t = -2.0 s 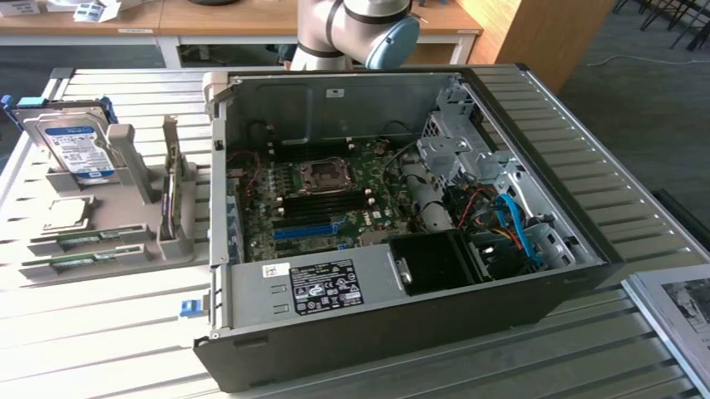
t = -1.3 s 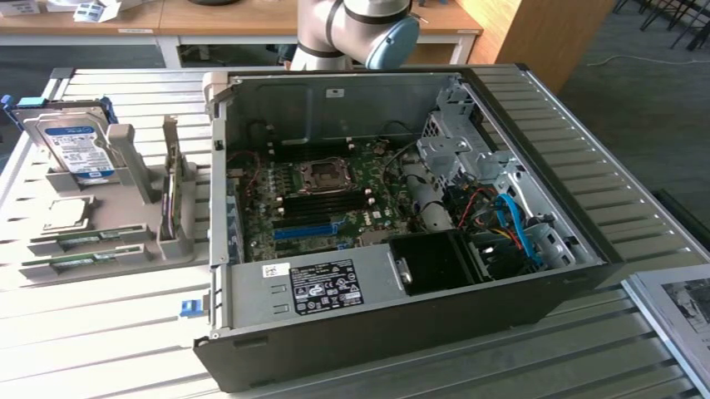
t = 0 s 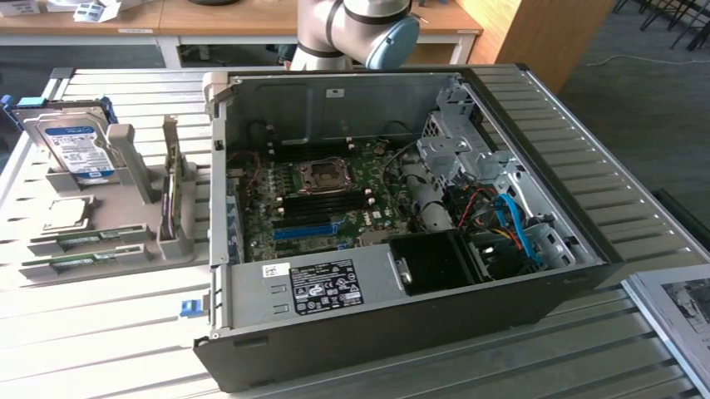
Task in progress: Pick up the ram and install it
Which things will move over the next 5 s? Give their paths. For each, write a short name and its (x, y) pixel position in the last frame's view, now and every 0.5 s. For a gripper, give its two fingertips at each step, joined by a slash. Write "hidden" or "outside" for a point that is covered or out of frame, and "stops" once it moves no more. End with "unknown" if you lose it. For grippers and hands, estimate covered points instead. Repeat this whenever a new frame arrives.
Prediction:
black robot gripper: (1, 154)/(4, 147) (3, 156)/(7, 149) (6, 159)/(9, 152) (9, 162)/(12, 156) (11, 166)/(15, 159) (14, 169)/(17, 162) (16, 172)/(19, 165) (18, 175)/(21, 168) (20, 178)/(23, 172) (22, 182)/(25, 175) (25, 186)/(29, 179)

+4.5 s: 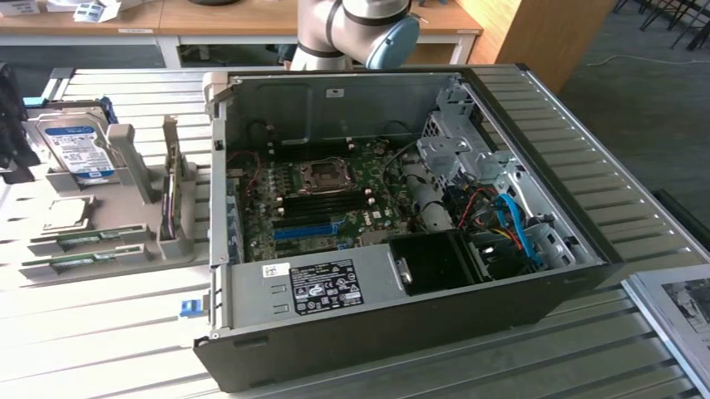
black robot gripper: (22, 182)/(25, 175) (25, 186)/(29, 179) (31, 193)/(34, 186) (38, 202)/(41, 195) (40, 205)/(43, 198) (42, 208)/(46, 201) (45, 211)/(48, 204) (47, 214)/(50, 207) (50, 217)/(53, 211) (52, 220)/(55, 213) (54, 223)/(57, 216)

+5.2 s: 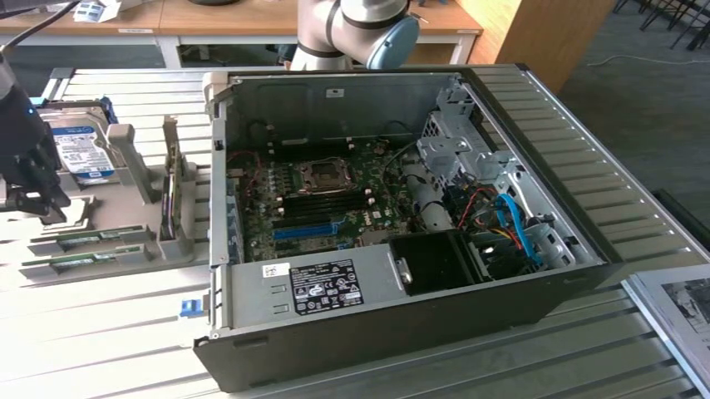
black robot gripper: (54, 224)/(58, 217) (56, 226)/(60, 219) (58, 228)/(61, 221) (57, 228)/(61, 222) (57, 229)/(60, 223) (57, 230)/(60, 224) (56, 232)/(59, 226) (55, 235)/(58, 228) (54, 237)/(57, 231) stops

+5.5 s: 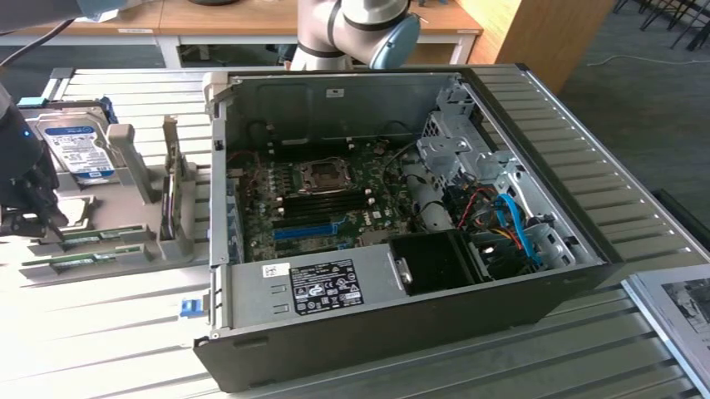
black robot gripper: (52, 243)/(55, 236) (54, 244)/(57, 238) (55, 246)/(58, 239) (57, 247)/(60, 241) (58, 250)/(62, 243) (60, 252)/(64, 245) stops

